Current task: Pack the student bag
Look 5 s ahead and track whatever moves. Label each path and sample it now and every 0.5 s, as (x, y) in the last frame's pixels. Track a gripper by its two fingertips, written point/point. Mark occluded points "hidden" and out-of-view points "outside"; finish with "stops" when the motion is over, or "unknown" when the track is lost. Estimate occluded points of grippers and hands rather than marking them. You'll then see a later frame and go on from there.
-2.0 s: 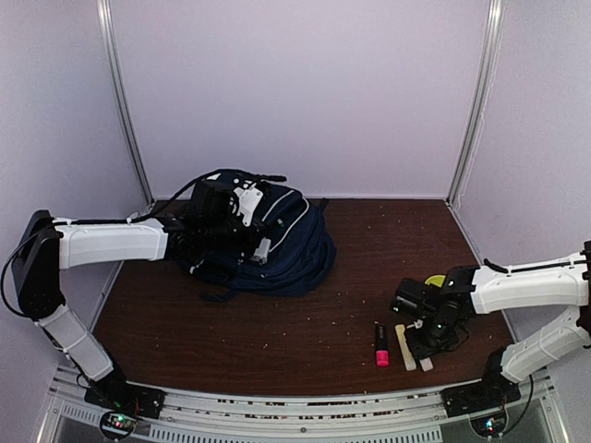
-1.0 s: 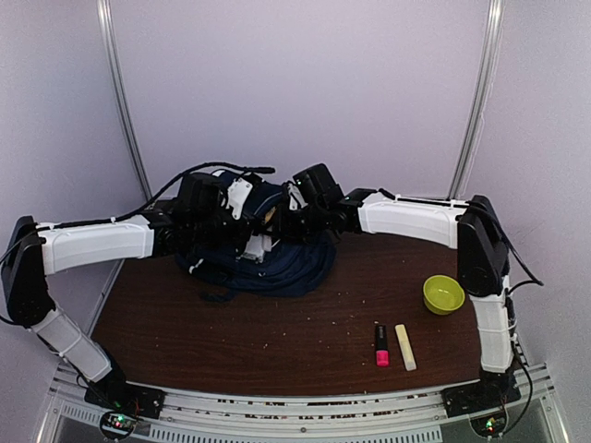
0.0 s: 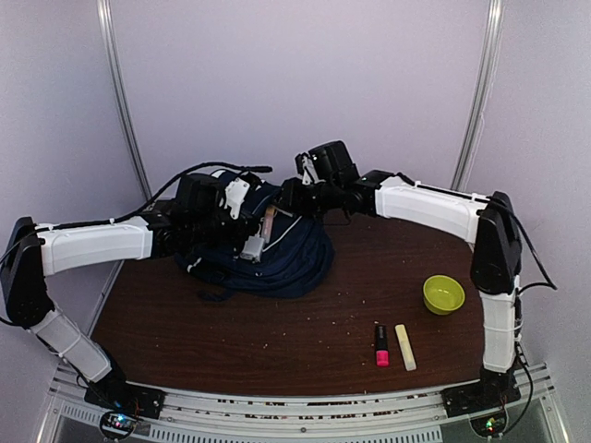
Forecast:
pale yellow highlighter: (405, 347) (405, 347) (405, 347) (392, 321) (342, 264) (272, 226) (270, 220) (272, 223) stops
robot's right gripper: (271, 202)/(285, 207) (354, 278)/(376, 272) (395, 349)/(415, 342) (399, 340)/(407, 338) (316, 243)/(324, 243) (270, 218)/(276, 221) (266, 207)/(276, 212) (273, 193)/(287, 198) (303, 190)/(311, 194) (298, 213)/(301, 215) (294, 209)/(294, 209)

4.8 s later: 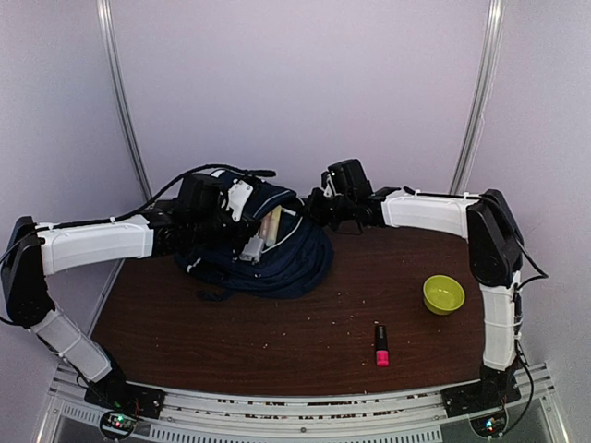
black highlighter with pink cap: (381, 345) (381, 345) (381, 345) (381, 345) (381, 345) (381, 345) (379, 347) (340, 305) (274, 234) (271, 227) (271, 226)
robot's right gripper: (299, 213)/(299, 214) (282, 201)/(283, 202) (269, 205)/(269, 206) (275, 202)/(283, 206) (303, 197)/(316, 200) (358, 314)/(380, 306) (368, 348)/(381, 343) (346, 318)/(355, 316) (265, 223)/(271, 227) (262, 210)/(274, 216) (281, 200)/(294, 206)

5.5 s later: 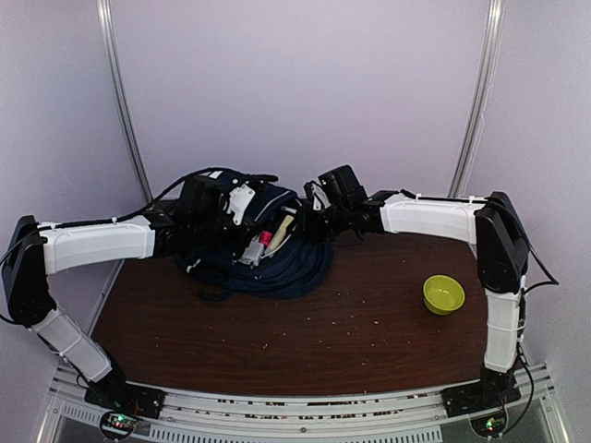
robot's left gripper: (259, 228)/(260, 229) (246, 232)/(258, 244) (222, 248)/(243, 280) (234, 231)/(253, 253) (240, 231)/(251, 242) (236, 233)/(249, 245) (230, 220)/(247, 238) (158, 221)/(188, 221) (160, 235)/(181, 226) (174, 235)/(192, 226) (180, 241)/(198, 233)
robot's right gripper: (287, 231)/(293, 233) (271, 219)/(272, 219) (269, 215)/(270, 215) (270, 211)/(270, 211) (269, 213)/(277, 217) (284, 199)/(297, 204) (292, 213)/(305, 217) (302, 208)/(310, 210) (302, 186)/(307, 189) (289, 196)/(291, 197) (294, 200)/(297, 202)

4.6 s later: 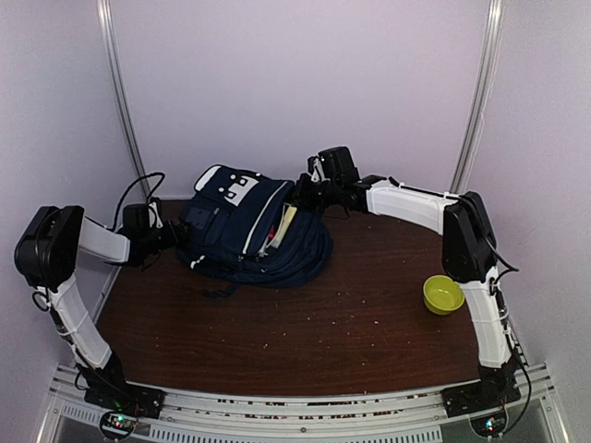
navy blue backpack: (253, 229) (253, 229) (253, 229) (256, 229) (265, 231) (271, 233) stops
robot's left gripper: (175, 235)/(192, 227) (178, 237)/(197, 229) (164, 222)/(186, 211) (178, 228)/(193, 221) (190, 242)/(191, 242) (209, 260)/(209, 260) (210, 261)/(210, 261) (210, 261)/(211, 261) (211, 259)/(212, 258) (193, 251)/(209, 249) (288, 221)/(298, 249)
robot's right gripper: (285, 197)/(287, 198) (302, 193)/(306, 195) (321, 202)/(329, 205) (307, 245)/(316, 248) (321, 240)/(330, 243) (313, 262)/(323, 259) (306, 261)/(317, 258) (312, 261)/(314, 261) (333, 256)/(334, 256) stops

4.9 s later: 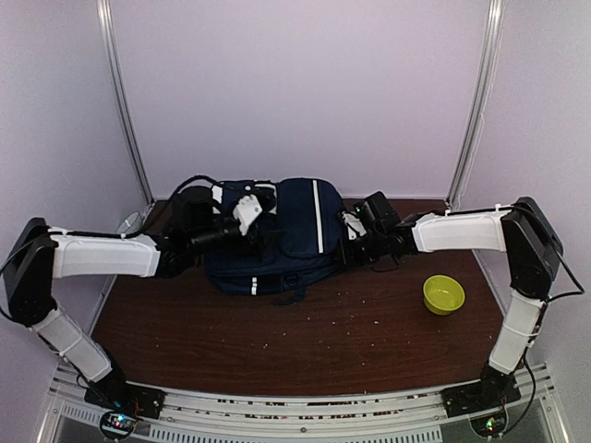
navy blue backpack: (274, 235) (274, 235) (275, 237) (277, 242) (277, 246) (273, 246) (271, 246) (270, 250) (271, 253) stops
robot's left gripper: (274, 209)/(287, 235) (312, 241)/(314, 259) (311, 251)/(311, 253) (293, 260)/(293, 262) (262, 267)/(262, 268) (218, 235)/(238, 261) (182, 268)/(205, 269) (188, 201)/(209, 202) (248, 245)/(255, 278) (263, 276)/(264, 284) (263, 275)/(263, 276)
robot's right gripper: (332, 260)/(333, 260) (330, 260)/(331, 260) (338, 257)/(339, 257) (341, 251)/(341, 251) (336, 233)/(337, 233) (341, 238)/(342, 238) (332, 251)/(333, 250) (273, 292)/(274, 292) (288, 296)/(289, 296) (288, 294)/(289, 293) (317, 272)/(318, 272)

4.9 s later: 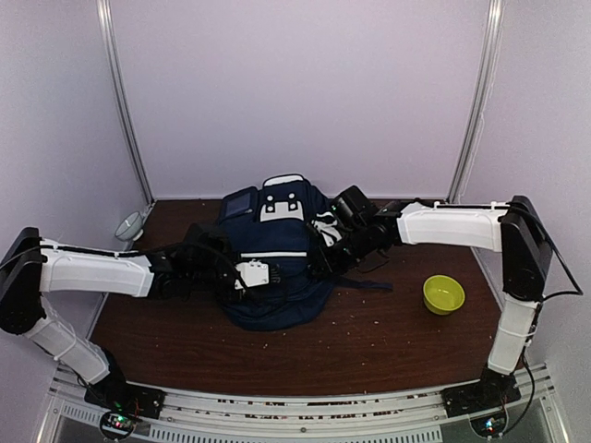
navy blue backpack: (274, 253) (277, 250) (274, 245) (278, 254) (280, 256) (277, 260) (263, 270) (257, 275) (268, 267) (282, 258) (283, 257)
robot's left gripper: (261, 276)/(261, 277) (265, 266)/(265, 267) (263, 262)/(263, 263) (260, 273)/(260, 276) (218, 218)/(235, 232) (208, 244)/(227, 243) (211, 216)/(227, 225) (229, 264)/(242, 293) (238, 263)/(249, 294) (224, 231)/(244, 262) (132, 230)/(166, 230)
robot's right gripper: (313, 276)/(314, 276) (319, 240)/(320, 240) (310, 227)/(311, 226) (318, 249)/(319, 248) (321, 263)/(322, 262) (323, 249)/(324, 247) (258, 286)/(259, 285) (264, 288)/(265, 287) (277, 284)/(277, 284) (322, 258)/(346, 244) (430, 188)/(455, 199)

